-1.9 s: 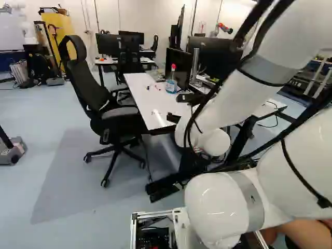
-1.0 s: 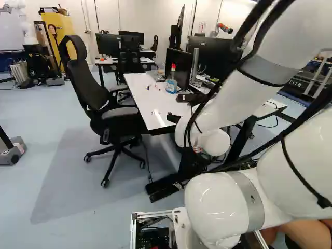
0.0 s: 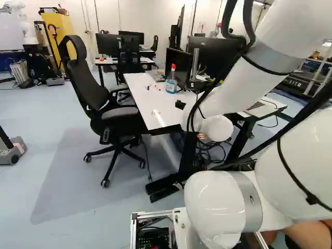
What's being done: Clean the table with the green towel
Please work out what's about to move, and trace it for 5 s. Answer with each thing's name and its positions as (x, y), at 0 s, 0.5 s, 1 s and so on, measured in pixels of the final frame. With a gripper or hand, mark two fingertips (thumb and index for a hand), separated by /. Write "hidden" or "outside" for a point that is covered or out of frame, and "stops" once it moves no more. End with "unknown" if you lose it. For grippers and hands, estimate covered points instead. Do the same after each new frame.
hand on the left: outside outside (317, 191)/(303, 197) (316, 191)/(301, 196) (316, 191)/(299, 195) stops
robot's right gripper: (180, 102)/(202, 103) (187, 97)/(209, 100) (193, 98)/(214, 101) (197, 98)/(218, 101) (199, 99)/(219, 102) (199, 100)/(218, 103) (197, 101)/(216, 104) (196, 103)/(214, 106) (195, 104)/(213, 107) (197, 105)/(212, 107) (202, 106)/(205, 107)

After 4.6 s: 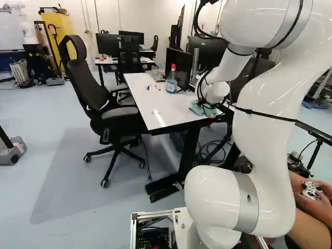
green towel: (204, 108) (203, 106) (202, 105) (201, 103) (198, 100) (193, 98) (187, 98) (181, 99) (176, 101) (171, 101) (170, 102)
robot's right gripper: (198, 105)/(210, 107) (202, 106)/(205, 107) (202, 102)/(205, 102) (200, 98)/(203, 98) (197, 95)/(200, 95) (193, 92)/(196, 93) (187, 90)/(190, 90) (181, 92)/(184, 92) (175, 95)/(178, 95) (170, 96)/(173, 96) (170, 97)/(173, 97)

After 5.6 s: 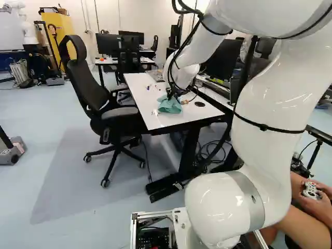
green towel: (170, 104) (169, 105) (169, 106) (169, 107) (169, 108) (169, 108) (169, 108) (169, 108) (168, 108) (165, 108) (159, 109)
robot's right gripper: (169, 100)/(172, 100) (169, 102)/(172, 102) (169, 104)/(172, 104) (169, 104)/(172, 104) (169, 106)/(172, 106) (169, 108)/(172, 108) (169, 108)/(172, 108) (169, 108)/(172, 108) (169, 108)/(172, 108) (165, 107)/(168, 107) (158, 107)/(161, 106)

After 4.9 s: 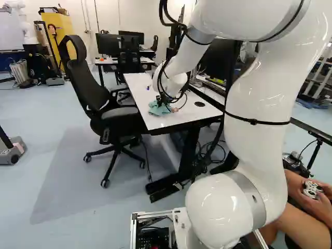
green towel: (160, 108) (154, 109) (152, 113) (158, 115) (165, 114) (170, 113) (169, 110) (164, 108) (160, 106) (154, 106) (150, 109)
robot's right gripper: (159, 107)/(162, 106) (152, 108)/(155, 108) (151, 112)/(154, 111) (157, 114)/(160, 113) (165, 114)/(168, 114) (171, 112)/(174, 112) (170, 109)/(173, 108) (166, 105)/(169, 105) (159, 104)/(162, 104) (152, 104)/(155, 104) (149, 107)/(152, 107)

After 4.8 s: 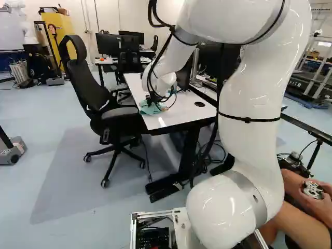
green towel: (150, 107) (150, 111) (156, 112) (161, 113) (166, 114) (168, 114) (168, 115) (166, 116) (164, 118) stops
robot's right gripper: (149, 106)/(152, 106) (149, 110)/(152, 109) (152, 113)/(155, 112) (160, 113)/(163, 113) (167, 113)/(170, 113) (167, 111)/(170, 110) (167, 110)/(170, 110) (164, 110)/(168, 110) (163, 112)/(166, 112) stops

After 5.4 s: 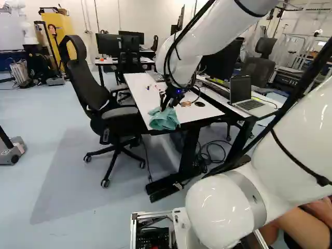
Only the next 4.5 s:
green towel: (164, 118) (168, 116) (175, 114) (182, 111) (188, 109) (194, 107) (200, 106) (204, 105) (207, 104) (208, 109)
hand on the left: outside (318, 193)/(303, 199) (318, 190)/(301, 196) (317, 187)/(299, 193) stops
hand on the right: outside (321, 191)/(312, 183) (317, 186)/(309, 180) (316, 183)/(308, 179) stops
robot's right gripper: (163, 112)/(167, 112) (167, 110)/(171, 110) (175, 107)/(178, 108) (182, 105)/(185, 106) (188, 103)/(192, 104) (194, 101)/(197, 102) (200, 100)/(203, 101) (206, 100)/(209, 100) (208, 99)/(211, 99) (202, 96)/(218, 100)

